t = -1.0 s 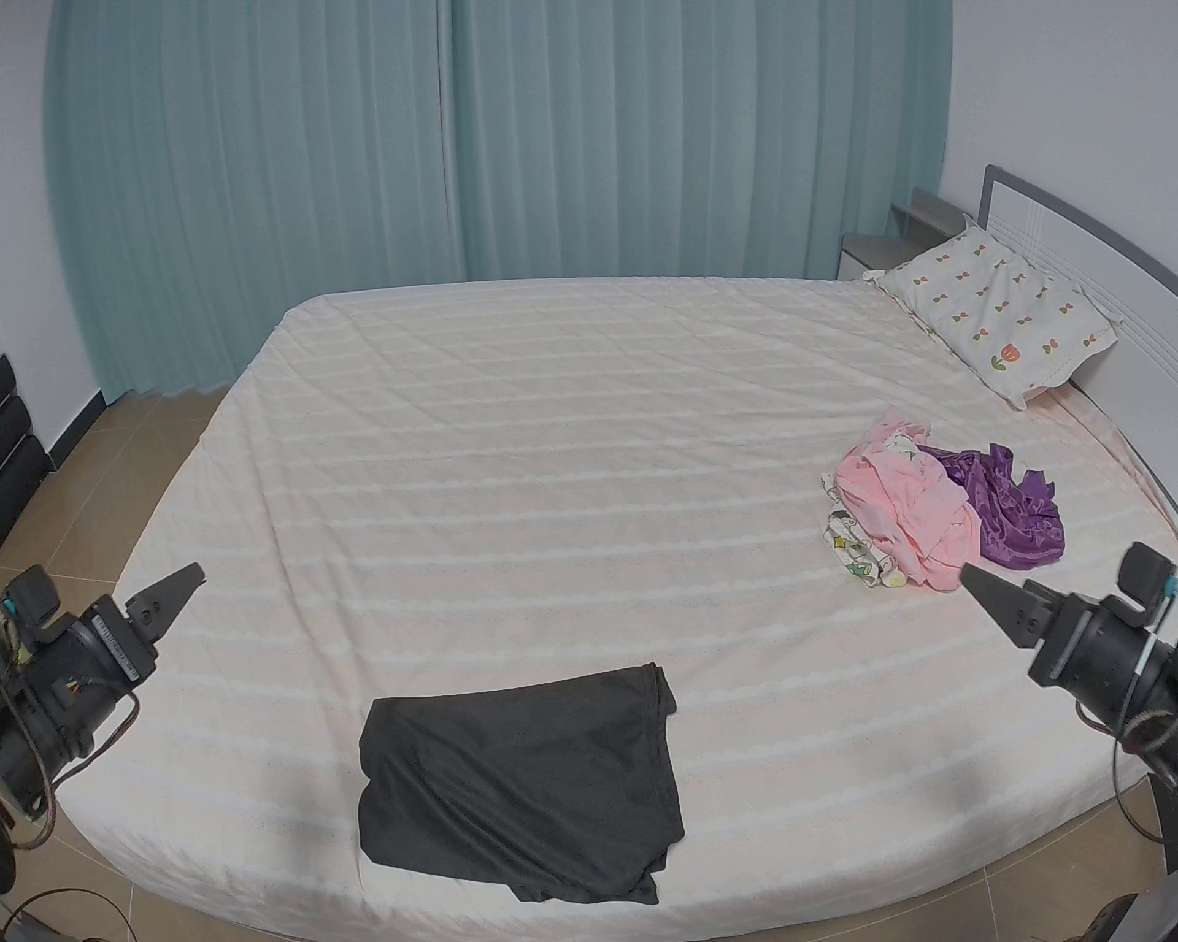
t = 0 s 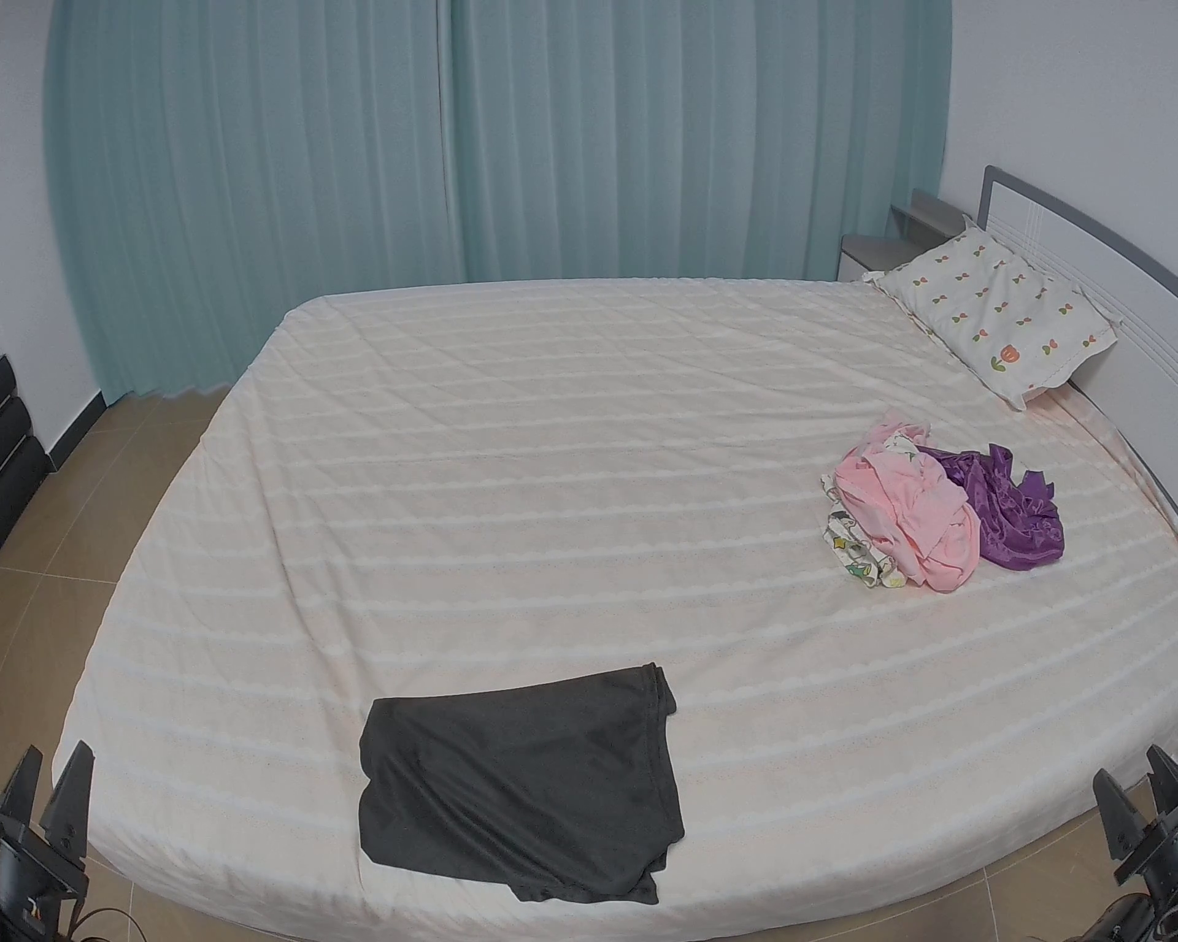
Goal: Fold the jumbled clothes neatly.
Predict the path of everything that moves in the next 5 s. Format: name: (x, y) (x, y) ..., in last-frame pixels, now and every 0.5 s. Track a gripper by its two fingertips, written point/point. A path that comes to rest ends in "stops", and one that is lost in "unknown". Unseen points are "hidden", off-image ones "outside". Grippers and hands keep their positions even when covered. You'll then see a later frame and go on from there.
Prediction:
robot's left gripper: (36, 748)/(84, 745) (34, 777)/(101, 795) (12, 770)/(87, 790) (49, 782)/(127, 819) (50, 782)/(131, 823) (51, 782)/(132, 823) (52, 783)/(134, 824) (59, 784)/(142, 831) stops
robot's right gripper: (1103, 767)/(1151, 746) (1120, 769)/(1167, 751) (1102, 789)/(1163, 744) (1109, 783)/(1173, 750) (1126, 773)/outside (1097, 806)/(1159, 750) (1092, 811)/(1162, 748) (1097, 806)/(1168, 741) (1106, 803)/(1172, 735) (1101, 799)/(1167, 750) (1086, 818)/(1159, 748)

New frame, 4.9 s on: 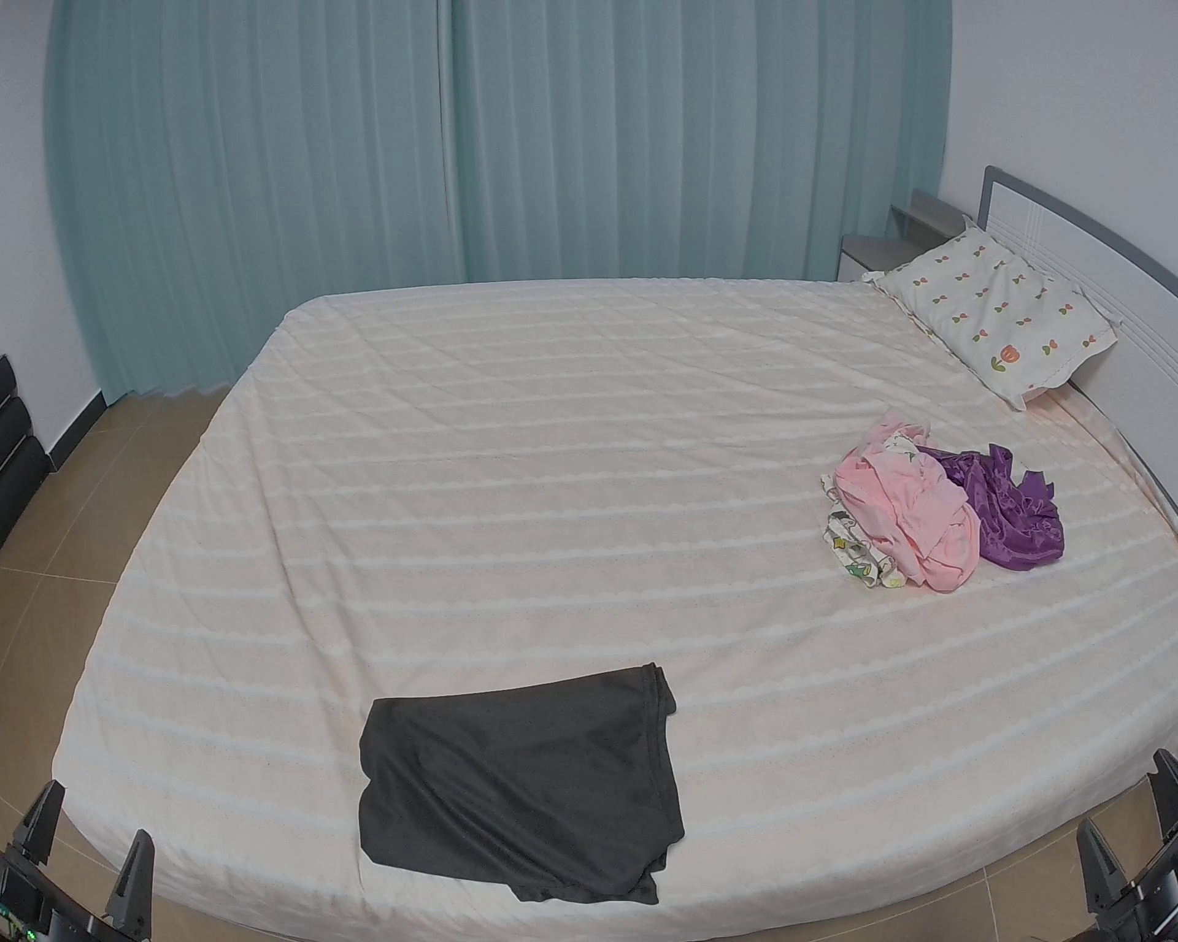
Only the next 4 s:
robot's right gripper: (1088, 816)/(1157, 752) (1090, 814)/(1158, 750) (1104, 796)/(1169, 747) stops

